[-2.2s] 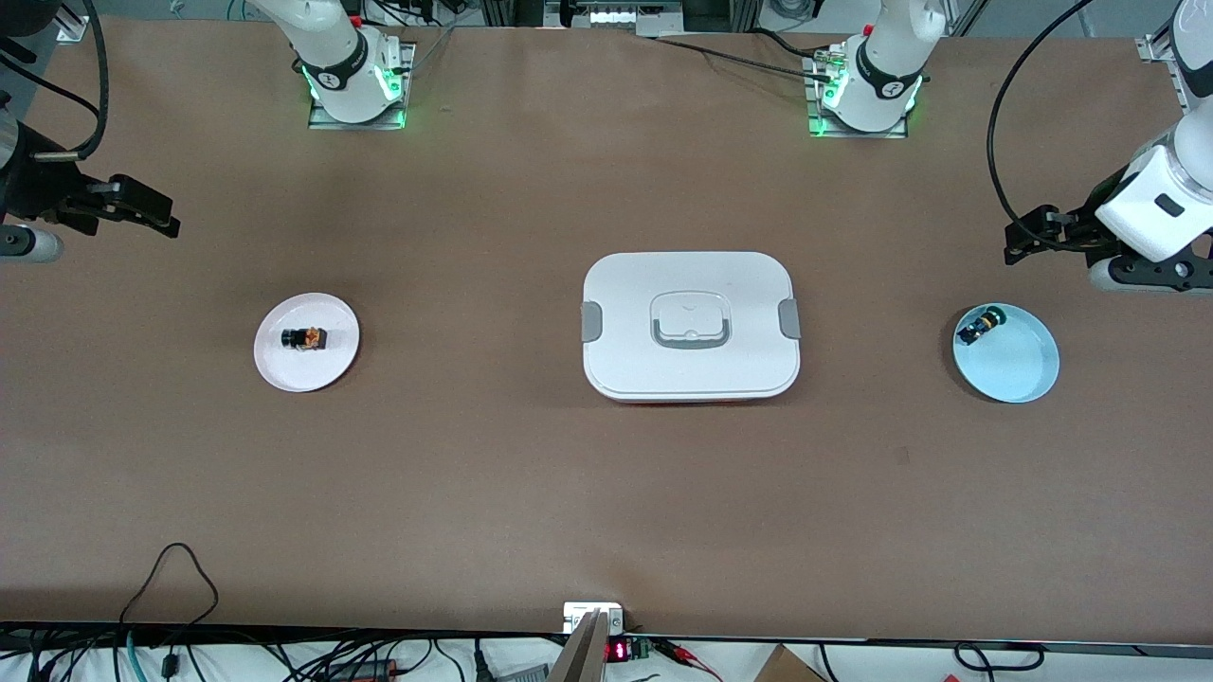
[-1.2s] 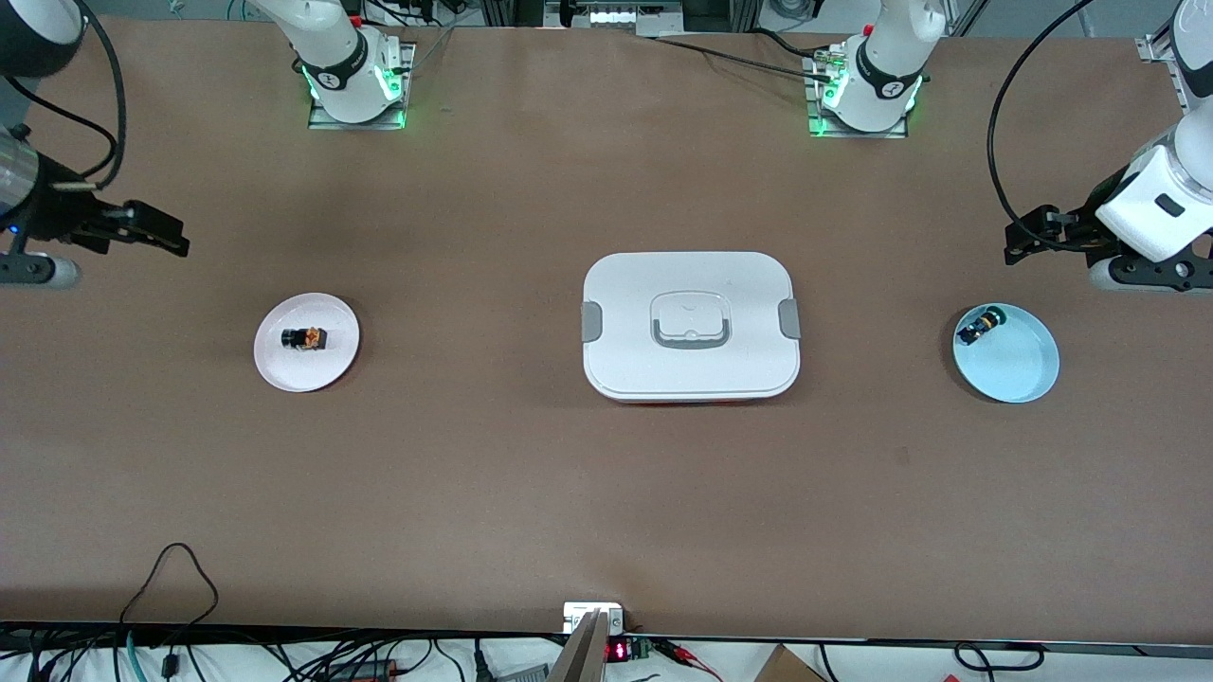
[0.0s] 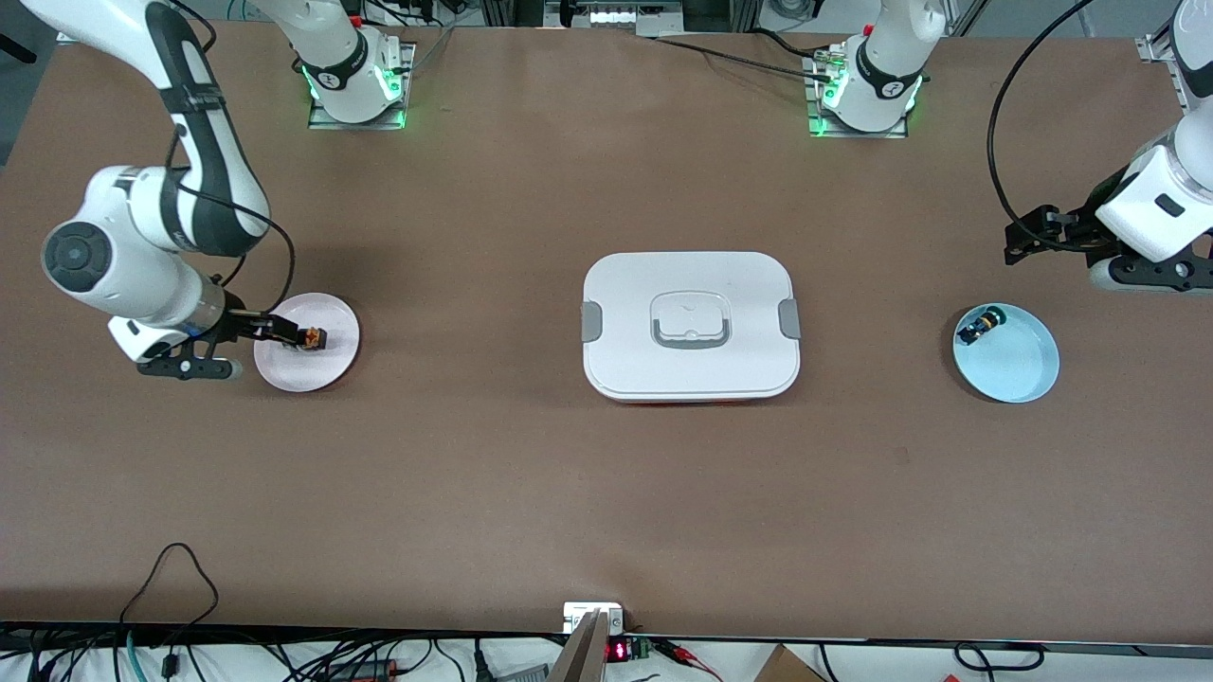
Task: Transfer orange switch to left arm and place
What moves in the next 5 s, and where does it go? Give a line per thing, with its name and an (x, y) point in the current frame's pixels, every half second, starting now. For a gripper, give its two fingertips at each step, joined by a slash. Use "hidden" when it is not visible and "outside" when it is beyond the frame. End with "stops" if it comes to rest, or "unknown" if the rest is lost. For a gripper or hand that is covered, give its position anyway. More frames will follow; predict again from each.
robot's right gripper: (235, 336)/(288, 340) (264, 339)/(313, 341) (266, 340)/(314, 340) (264, 344)/(313, 343) (267, 348)/(316, 349) (279, 345)/(327, 345) (281, 344)/(329, 342) (280, 342)/(328, 343) (283, 335)/(330, 339) stops

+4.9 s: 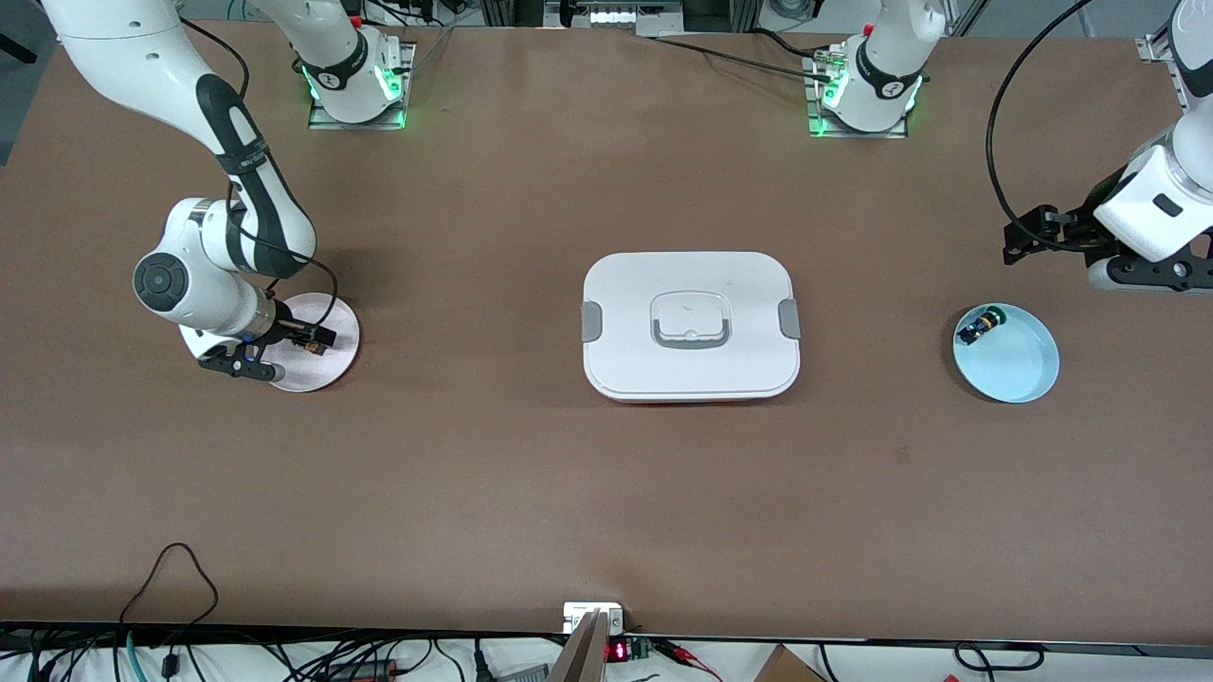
orange and black switch: (303, 339) (303, 339) (303, 339) (303, 339) (352, 340) (486, 279) (583, 240) (646, 235) (691, 233) stops
robot's left gripper: (1008, 257)/(1083, 261) (1008, 257)/(1083, 261) (1008, 257)/(1083, 261) (1008, 257)/(1082, 261) (1008, 258)/(1083, 261) (981, 247)/(1048, 252) (911, 191)/(948, 205) (833, 215)/(833, 223) (748, 248)/(739, 256) (721, 234)/(712, 244) (685, 225)/(683, 231)
robot's right gripper: (282, 332)/(327, 342) (289, 334)/(323, 341) (289, 340)/(326, 341) (277, 346)/(319, 336) (331, 354)/(372, 328) (466, 304)/(499, 257) (579, 269)/(593, 209) (666, 259)/(670, 199) (692, 269)/(696, 210) (695, 269)/(699, 210) (703, 261)/(706, 203)

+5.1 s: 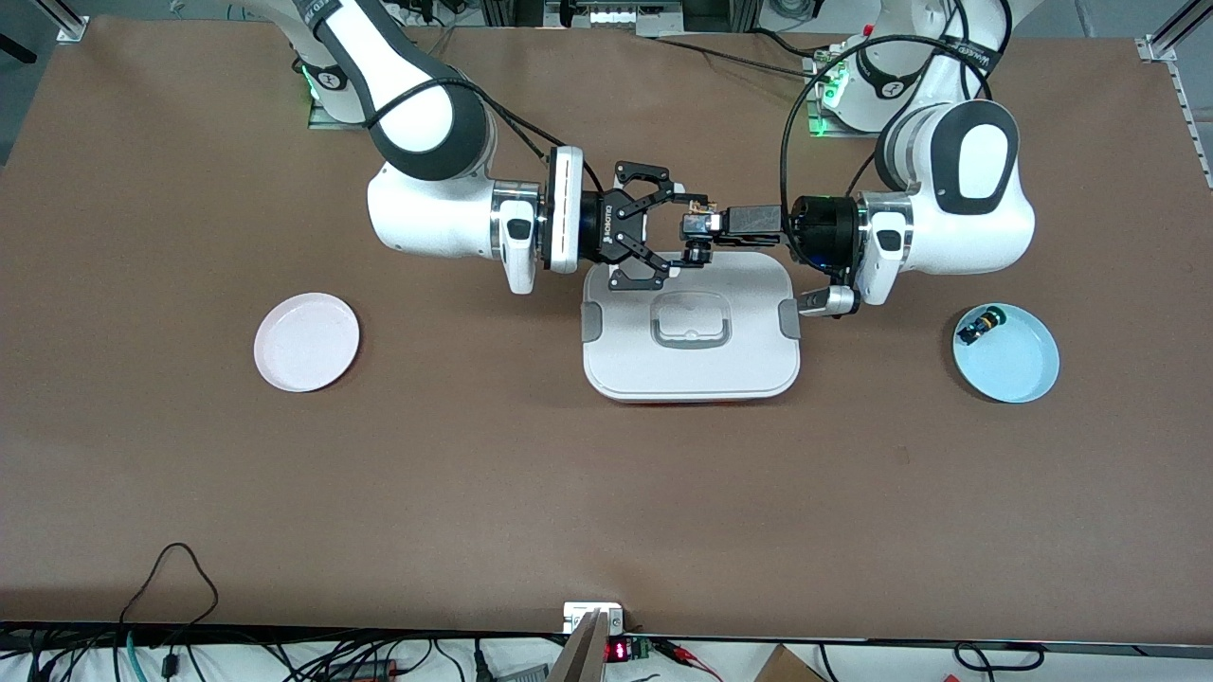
orange and black switch: (697, 233) (699, 233) (710, 236) (757, 252) (809, 271) hidden hidden (1014, 369) stops
robot's left gripper: (685, 225)/(683, 231) (686, 226)/(683, 231) (691, 229)/(688, 234) (737, 234)/(747, 246) (846, 269)/(860, 288) (954, 290)/(968, 311) (1004, 332)/(1012, 354) (1017, 352)/(1019, 374) (1007, 354)/(1010, 376) (1012, 340)/(1018, 385) (1031, 314)/(1037, 367)
robot's right gripper: (703, 261)/(706, 203) (701, 265)/(705, 199) (684, 282)/(691, 205) (579, 334)/(587, 256) (445, 374)/(454, 304) (433, 335)/(451, 294) (342, 300)/(393, 289) (177, 272)/(250, 279) (102, 270)/(178, 276) (109, 252)/(184, 256) (95, 236)/(172, 239)

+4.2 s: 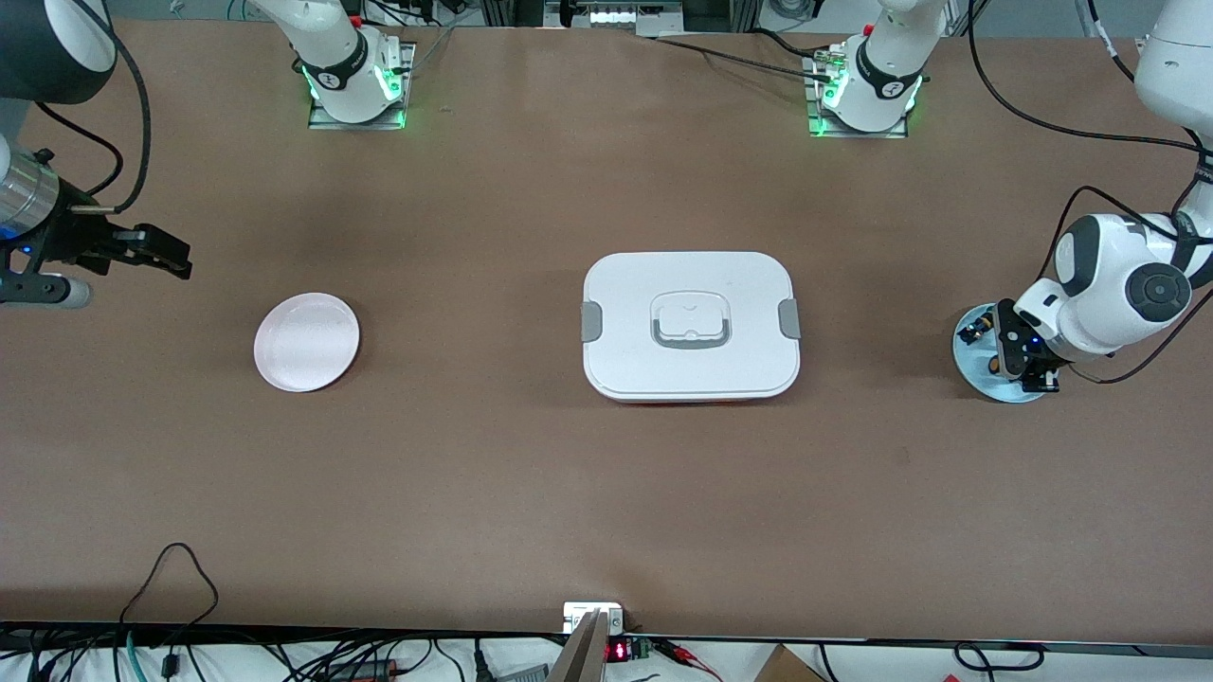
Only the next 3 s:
robot's left gripper: (1010, 349)/(1015, 378) (1021, 332)/(1026, 381) (1037, 297)/(1047, 352) (1005, 259)/(1042, 310) (966, 269)/(1028, 296) (1004, 284)/(1076, 289) (1001, 261)/(1074, 262)
robot's right gripper: (109, 268)/(184, 272) (98, 239)/(175, 242) (92, 235)/(170, 237) (88, 226)/(166, 227) (73, 225)/(151, 226) stops

